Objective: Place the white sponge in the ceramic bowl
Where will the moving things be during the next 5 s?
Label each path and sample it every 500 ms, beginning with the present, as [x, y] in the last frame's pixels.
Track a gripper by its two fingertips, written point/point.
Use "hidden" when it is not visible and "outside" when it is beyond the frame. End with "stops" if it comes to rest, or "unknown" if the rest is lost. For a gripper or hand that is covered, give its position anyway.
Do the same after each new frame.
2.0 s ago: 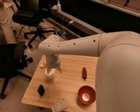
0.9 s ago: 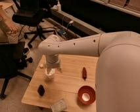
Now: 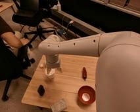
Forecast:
black office chair: [10, 68] [10, 67] [10, 62] [10, 59] [10, 58] [10, 58] [10, 58] [9, 58] [9, 58] [9, 57] [10, 55]
robot's right gripper: [50, 74]/[63, 72] [50, 74]/[63, 72] [50, 74]/[63, 72] [49, 74]/[63, 72] [46, 75]/[59, 69] [48, 80]/[57, 69] [51, 84]/[59, 71] [50, 84]/[58, 71] [49, 91]/[52, 76] [54, 101]/[54, 85] [58, 110]/[56, 94]

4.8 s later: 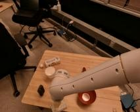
robot's right gripper: [56, 107]/[55, 91] outside/[58, 97] outside/[57, 100] outside/[56, 101] outside/[56, 99] outside/[56, 100] outside/[55, 100] outside/[55, 101] outside/[56, 103] [57, 107]/[57, 105] [58, 102]/[58, 101]

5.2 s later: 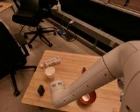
white sponge: hidden hidden hidden hidden hidden hidden hidden [72, 88] [68, 87] [68, 87] [77, 88]
robot's right gripper: [59, 99]/[59, 98] [63, 93]/[63, 92] [66, 90]/[66, 89] [68, 87]/[69, 86] [73, 85]/[73, 84] [75, 85]/[76, 84] [74, 86]/[74, 85] [69, 87]/[69, 86] [66, 87]/[66, 86] [67, 86]/[68, 85] [75, 85]/[75, 84]

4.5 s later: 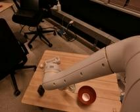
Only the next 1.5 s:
white sponge: [68, 87] [77, 88] [85, 93] [88, 97]
robot's right gripper: [67, 86]/[68, 85] [75, 85]/[75, 84] [83, 87]/[84, 86] [83, 98]/[90, 89]

